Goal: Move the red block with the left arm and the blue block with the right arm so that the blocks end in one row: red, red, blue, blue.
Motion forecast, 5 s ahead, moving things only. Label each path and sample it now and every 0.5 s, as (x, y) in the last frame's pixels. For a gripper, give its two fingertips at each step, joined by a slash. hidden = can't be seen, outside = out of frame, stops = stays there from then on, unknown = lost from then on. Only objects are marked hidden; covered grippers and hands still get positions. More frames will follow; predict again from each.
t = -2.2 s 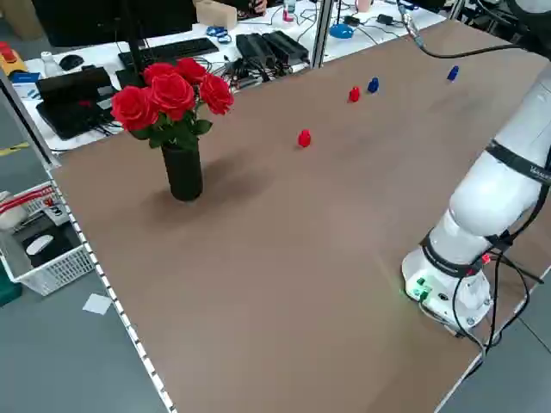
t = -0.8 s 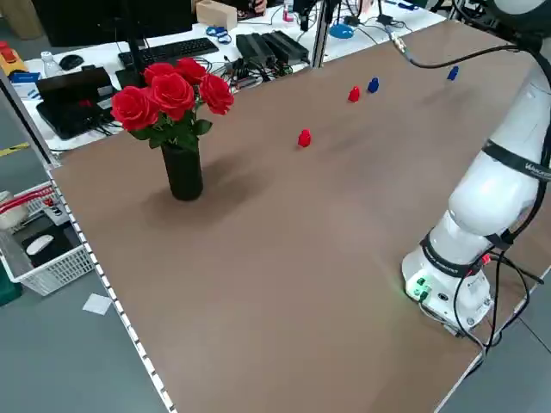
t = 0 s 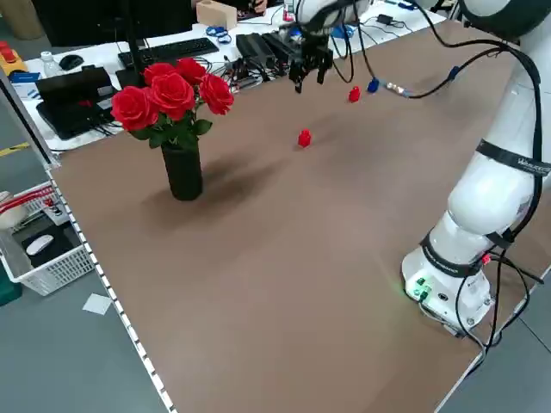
small red block: (304, 139) (304, 139) (304, 139) (304, 139) (303, 139) (303, 137) (308, 131) (313, 125) (318, 119) (323, 115) (327, 111)
small blue block: (453, 73) (453, 73) (453, 73) (453, 73) (453, 73) (453, 73) (453, 73) (453, 73) (451, 73) (446, 74) (440, 75)
left gripper: (298, 93)/(320, 83) (298, 107)/(318, 99) (299, 122)/(315, 115) (300, 136)/(313, 131) (300, 136)/(310, 132) (301, 135)/(309, 131) (305, 129)/(314, 125) (310, 123)/(318, 120) (315, 117)/(323, 114) (320, 112)/(328, 110) (325, 109)/(333, 107)
right gripper: (453, 40)/(469, 46) (452, 49)/(467, 54) (451, 58)/(464, 63) (449, 67)/(461, 71) (450, 68)/(460, 71) (451, 68)/(459, 71) (451, 68)/(459, 71) (450, 68)/(458, 71) (449, 68)/(457, 72) (445, 69)/(452, 72) (438, 70)/(446, 73)

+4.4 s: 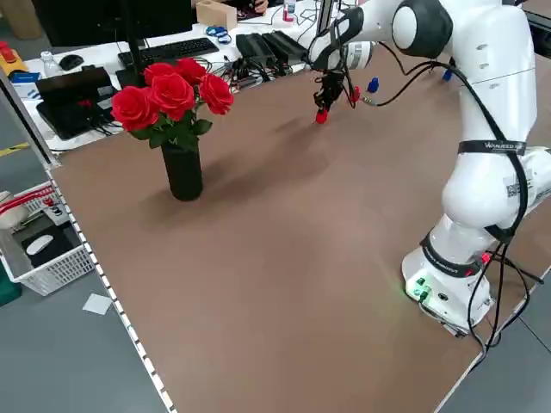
small red block: (322, 115) (326, 112) (331, 109) (334, 106) stops
small blue block: (448, 74) (441, 75) (435, 75) (428, 76) (420, 78) (414, 78) (407, 78) (402, 79) (397, 80) stops
left gripper: (319, 113)/(327, 110) (324, 110)/(332, 107) (329, 107)/(336, 104) (332, 104)/(340, 101) (334, 102)/(343, 99) (332, 94)/(344, 89) (330, 85)/(346, 79) (328, 66)/(347, 60) (323, 39)/(346, 34) (317, 24)/(343, 18) (311, 16)/(339, 9)
right gripper: (446, 69)/(454, 72) (440, 69)/(447, 73) (433, 70)/(441, 74) (426, 71)/(434, 75) (418, 73)/(426, 77) (412, 73)/(420, 77) (405, 73)/(413, 77) (400, 74)/(408, 77) (396, 75)/(403, 78) (393, 76)/(403, 78) (390, 77)/(404, 78)

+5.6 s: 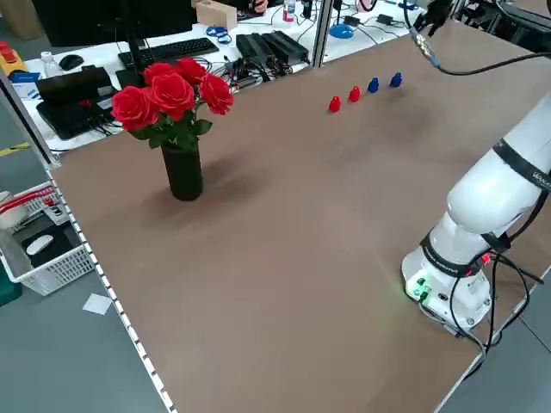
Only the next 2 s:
left gripper: (307, 18)/(336, 9) (308, 14)/(336, 6) (309, 10)/(337, 2) (308, 7)/(336, 0) (305, 6)/(333, 0)

